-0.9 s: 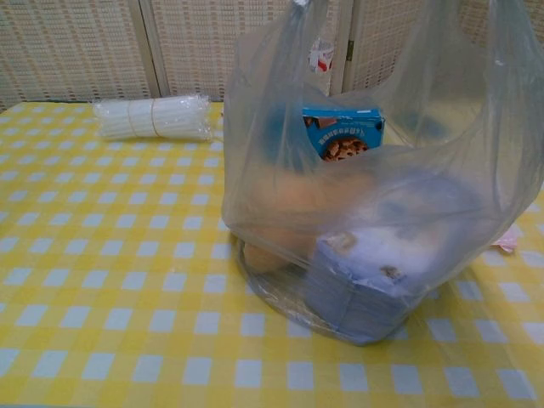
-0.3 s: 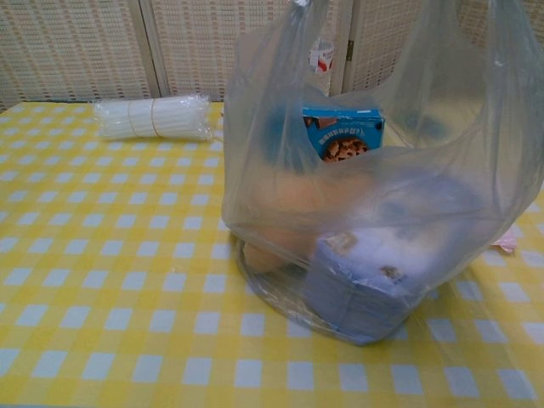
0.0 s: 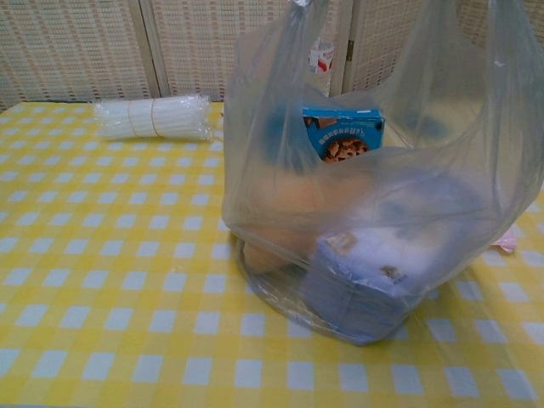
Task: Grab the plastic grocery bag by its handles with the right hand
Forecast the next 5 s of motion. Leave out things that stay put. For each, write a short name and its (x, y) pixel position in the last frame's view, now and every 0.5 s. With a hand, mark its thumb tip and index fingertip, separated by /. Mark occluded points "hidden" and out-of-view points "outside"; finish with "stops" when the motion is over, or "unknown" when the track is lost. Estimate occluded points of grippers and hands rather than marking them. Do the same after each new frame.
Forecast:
translucent plastic grocery bag: (374, 180) (374, 180) (374, 180) (375, 179) (376, 179) (376, 179) (377, 179) (377, 181) (374, 184) (370, 187) (356, 186)
right black robot hand: outside outside outside outside outside (542, 89)/(491, 0) (542, 104)/(460, 0) (524, 118)/(416, 9) (461, 122)/(359, 20) (405, 136)/(321, 42) (340, 113)/(268, 17)

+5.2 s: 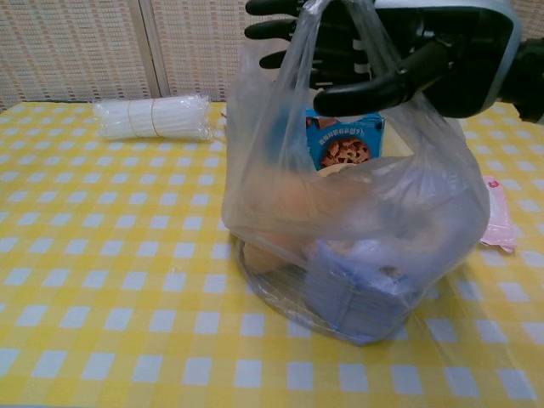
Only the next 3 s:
translucent plastic grocery bag: (351, 185) (339, 181) (325, 182) (312, 182) (300, 181) (311, 179) (303, 155)
blue cookie box: (325, 149) (323, 149) (318, 151) (312, 152) (306, 154) (312, 155) (314, 131)
orange plush toy: (302, 214) (298, 214) (288, 217) (276, 218) (262, 219) (265, 216) (256, 189)
lavender tissue pack: (392, 253) (388, 253) (378, 255) (363, 256) (345, 256) (347, 260) (325, 238)
right black robot hand: (314, 104)/(246, 7) (268, 59)/(224, 28) (220, 23)/(179, 10) (184, 5)/(145, 0) (158, 1)/(120, 0) (184, 0)/(145, 0) outside

